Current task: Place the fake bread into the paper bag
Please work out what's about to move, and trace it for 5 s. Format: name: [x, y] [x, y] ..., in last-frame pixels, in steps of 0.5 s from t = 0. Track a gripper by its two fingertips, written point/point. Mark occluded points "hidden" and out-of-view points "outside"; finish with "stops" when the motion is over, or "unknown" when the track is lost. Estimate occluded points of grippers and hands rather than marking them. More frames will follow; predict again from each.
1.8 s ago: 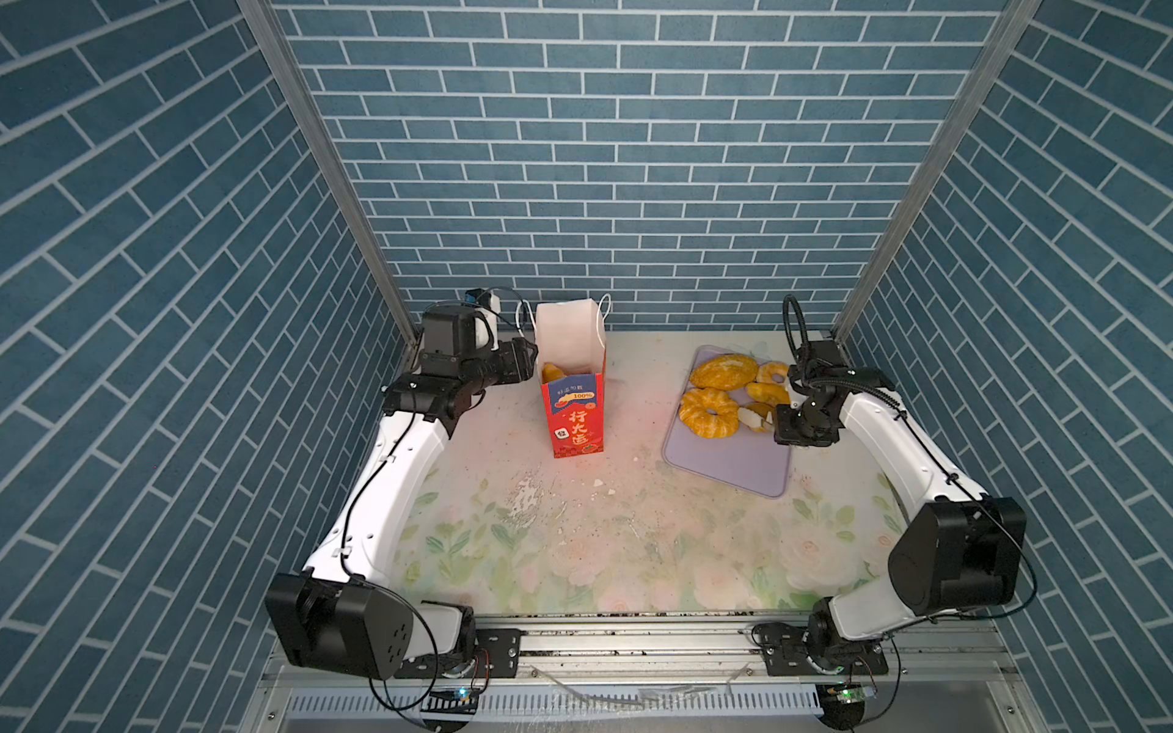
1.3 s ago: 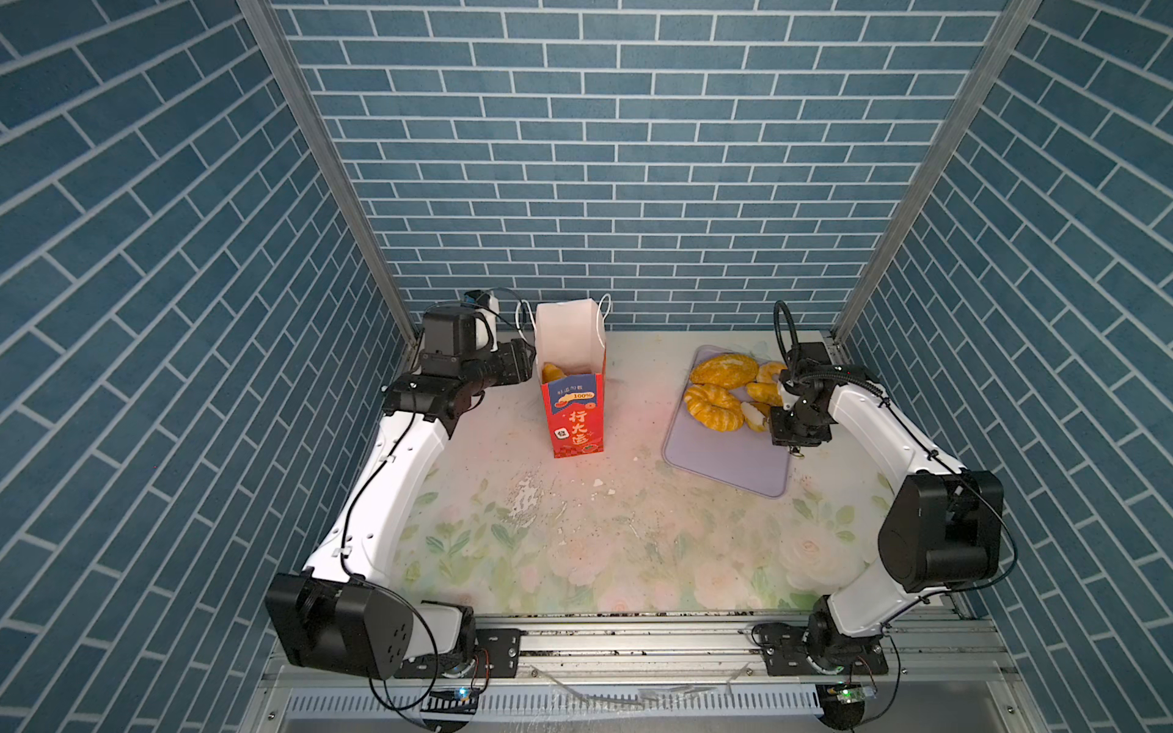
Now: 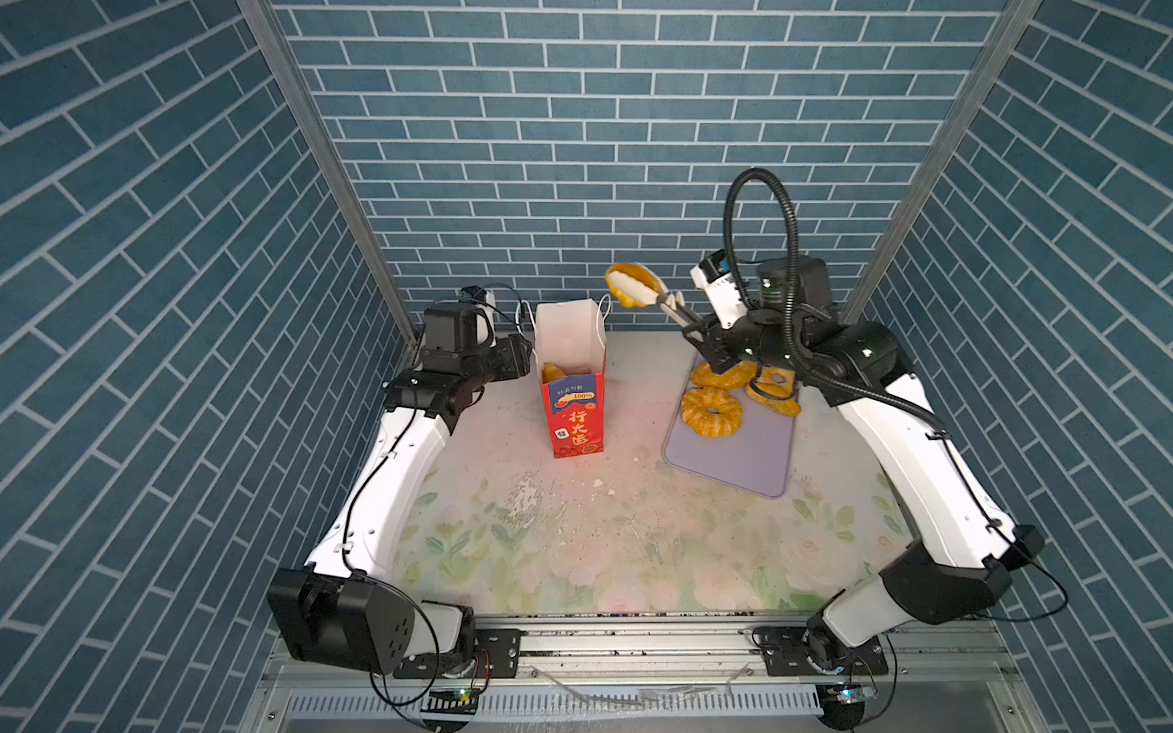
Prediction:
small oval bread roll: [634, 284] [565, 332] hidden hidden hidden hidden hidden hidden hidden hidden hidden
robot's right gripper: [684, 332]/[696, 325] [613, 361]/[623, 350] [612, 354]/[629, 336] [732, 325]/[757, 314] [755, 406]/[776, 403] [748, 422]/[768, 421] [744, 437]/[762, 436] [746, 439]/[761, 439] [754, 438]/[767, 437] [760, 446]/[774, 445] [758, 439]/[776, 437]

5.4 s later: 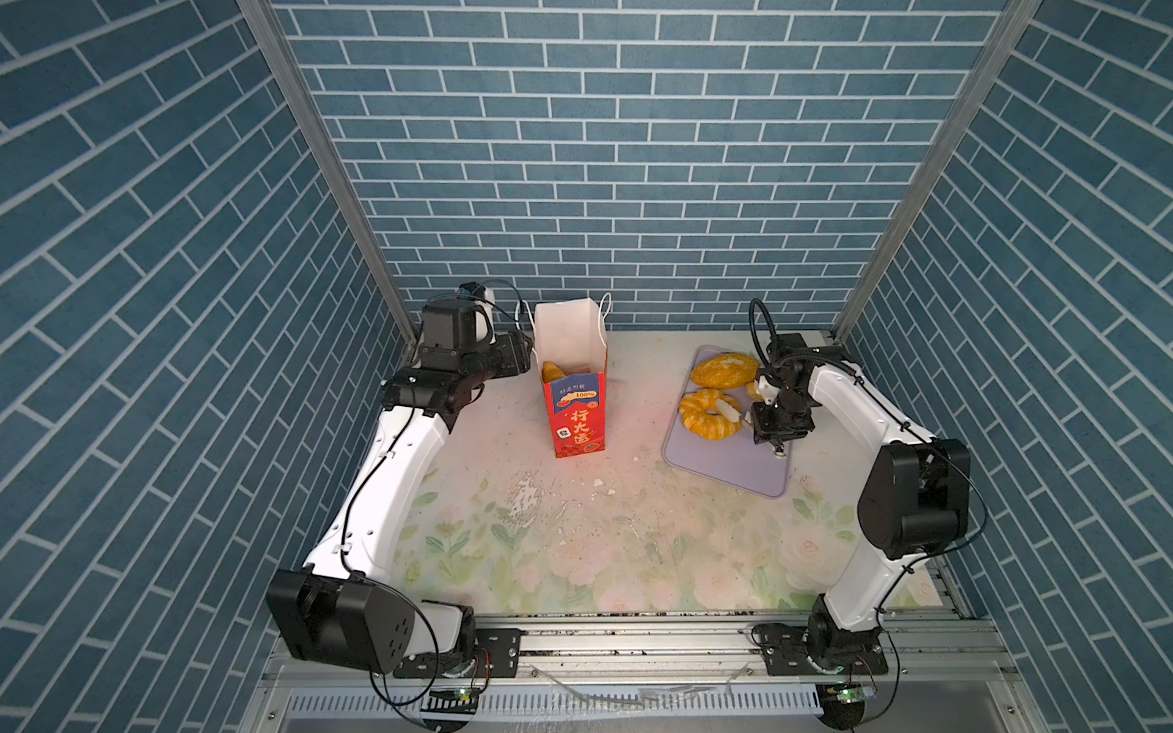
large ring-shaped bread: [709, 414] [709, 413] [709, 411] [709, 412] [715, 409] [719, 415] [719, 415] [717, 413] [714, 417] [722, 398] [737, 341]
robot's right gripper: [756, 442]/[775, 440] [754, 431]/[773, 429] [751, 440]/[767, 439] [754, 444]/[766, 443] [768, 436]/[780, 435] [772, 455]/[786, 455] [765, 440]/[783, 439] [757, 437]/[773, 435] [761, 442]/[774, 441] [775, 435]/[788, 433] [792, 398]/[806, 396]

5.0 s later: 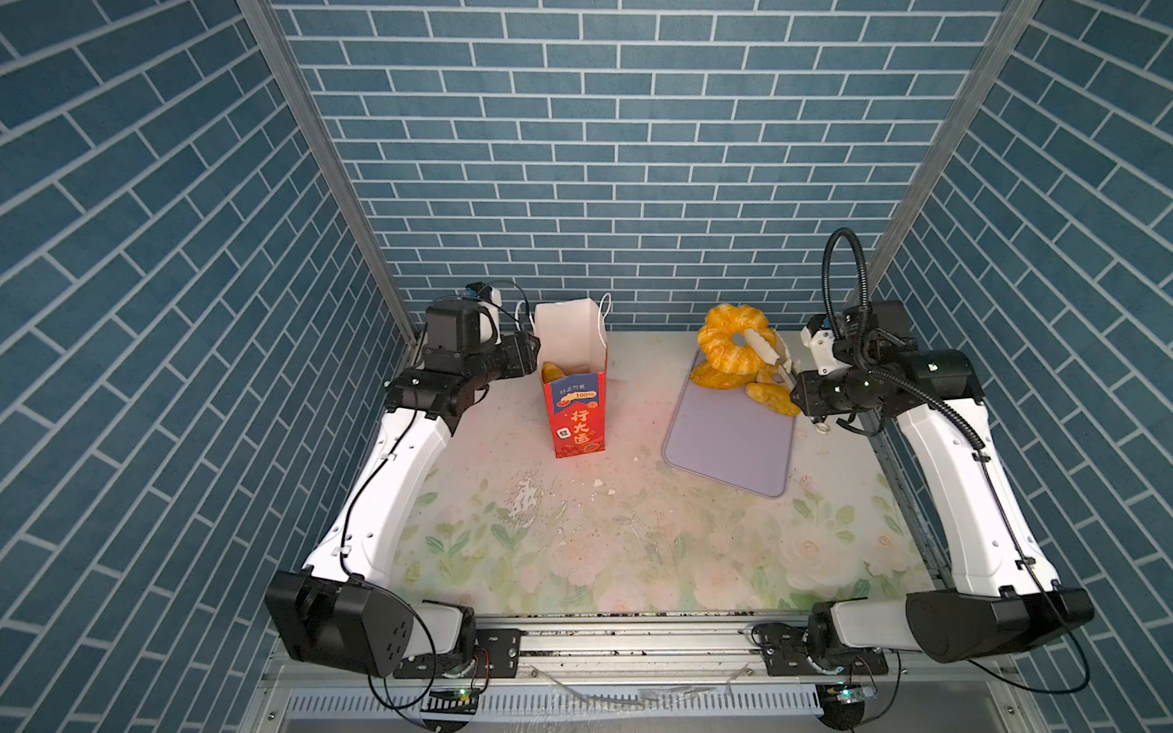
large ring-shaped bread: [737, 341] [698, 273] [619, 253] [562, 296] [571, 335] [567, 366] stops
robot's right gripper: [792, 398]/[806, 396] [765, 346]/[779, 343] [699, 302]/[712, 295] [651, 340]/[661, 329] [648, 365]/[661, 352] [652, 348]/[667, 333] [693, 330]/[709, 318] [758, 357]/[776, 351] [782, 402]/[801, 400] [795, 408]/[814, 408] [793, 410]/[811, 411]

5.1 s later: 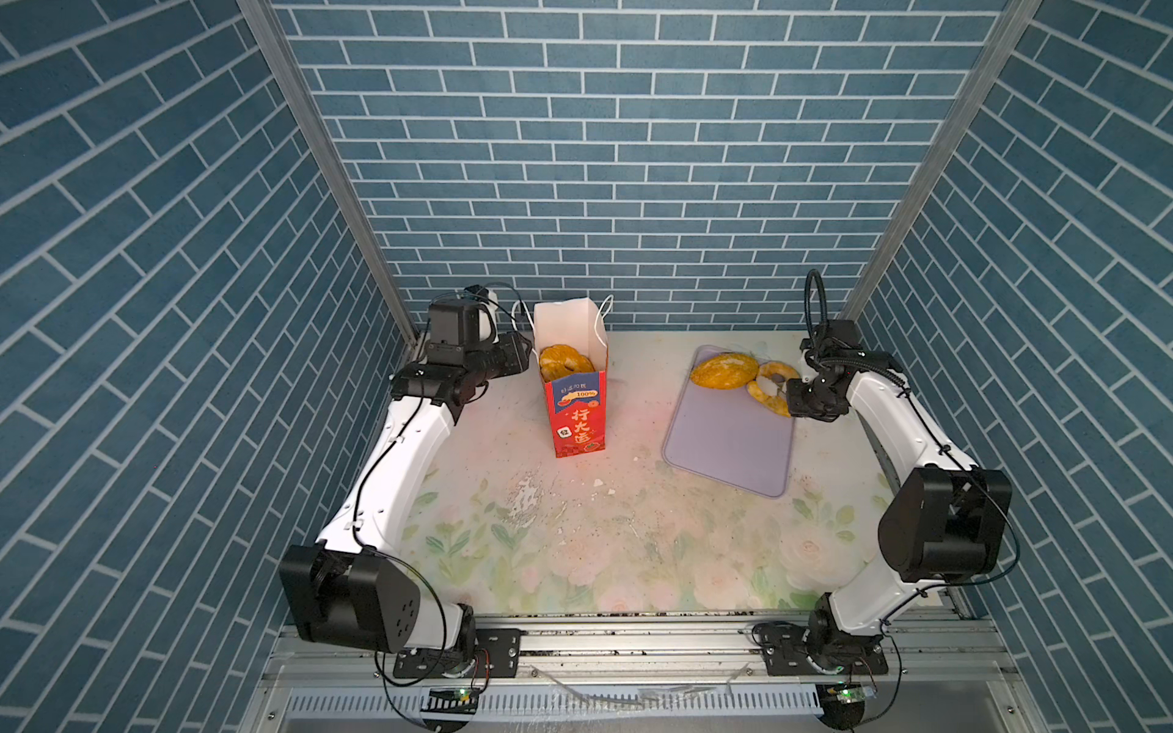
small croissant: [770, 398] [761, 406] [755, 410] [751, 408] [744, 412] [748, 399] [754, 384] [705, 361] [618, 332] [572, 327] [585, 357]
robot's right gripper: [790, 408]/[807, 409] [776, 424]/[791, 424] [782, 422]/[801, 421] [775, 429]/[790, 428] [767, 428]/[786, 424] [766, 432]/[783, 428] [776, 432]/[789, 429] [771, 363]/[785, 359] [656, 328]/[667, 319] [628, 360]/[642, 347] [645, 342]/[662, 327]

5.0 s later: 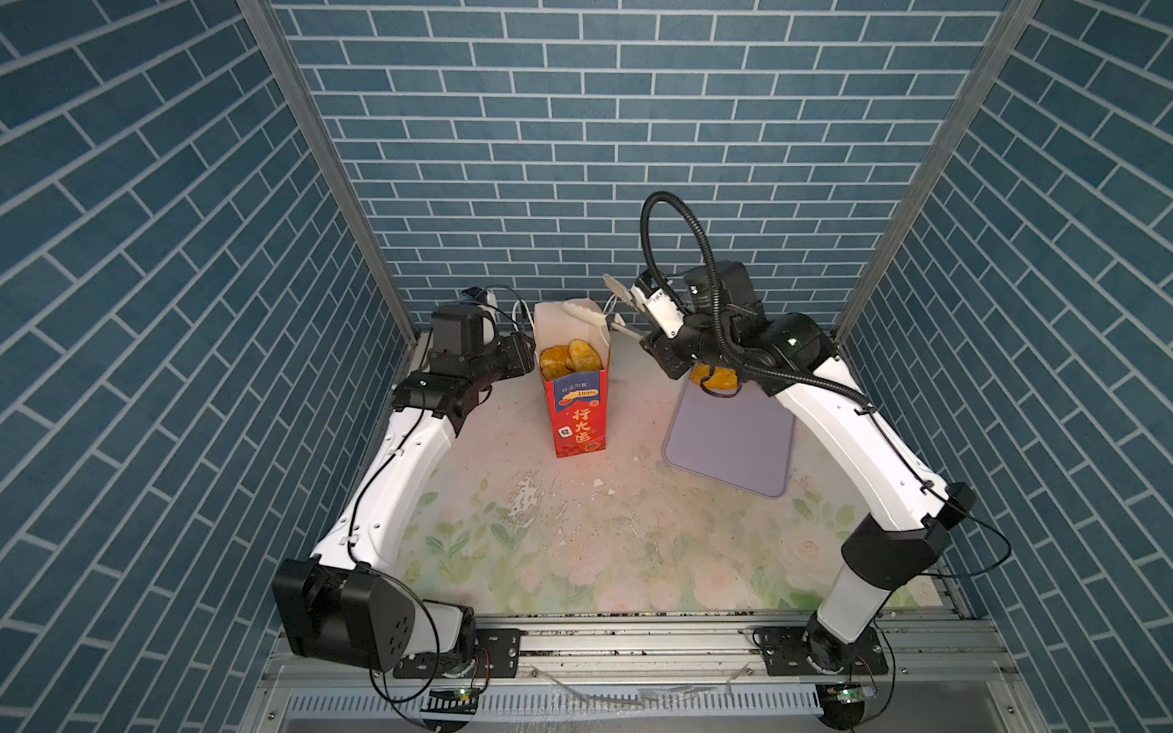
large oval bread loaf: [724, 372] [724, 372] [723, 373] [721, 380] [717, 415] [718, 413] [717, 411] [718, 414] [715, 416] [726, 400] [676, 332]
robot's right gripper: [645, 342]/[662, 327] [776, 351]/[799, 347] [744, 363]/[763, 362] [728, 381]/[743, 379] [746, 405]/[762, 400] [748, 420]/[770, 423] [732, 428]/[753, 432] [745, 430]/[768, 428] [728, 430]/[752, 430] [737, 431]/[756, 430] [745, 349]/[766, 344]

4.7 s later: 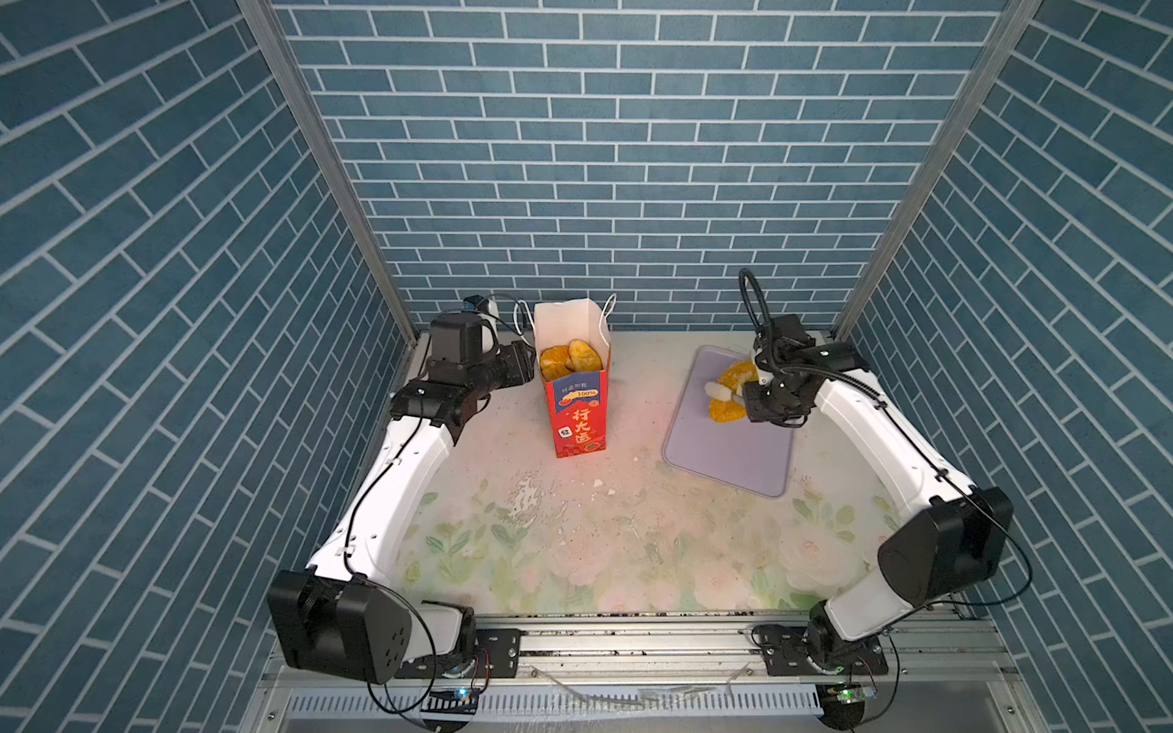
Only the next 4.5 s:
large oval bread loaf: [733, 390] [638, 293] [583, 294] [579, 345] [583, 361] stops
small doughnut-shaped bread: hidden [779, 379] hidden [779, 379] [779, 379] [777, 378] [776, 375] [776, 375] [760, 377] [746, 377]
robot's right gripper: [749, 412]/[769, 410] [702, 320]/[720, 310] [622, 348]/[635, 334] [621, 343]/[640, 323] [726, 307]/[754, 293] [781, 397]/[806, 393] [774, 399]/[794, 396] [772, 390]/[790, 386] [762, 401]/[776, 398] [752, 406]/[766, 403]

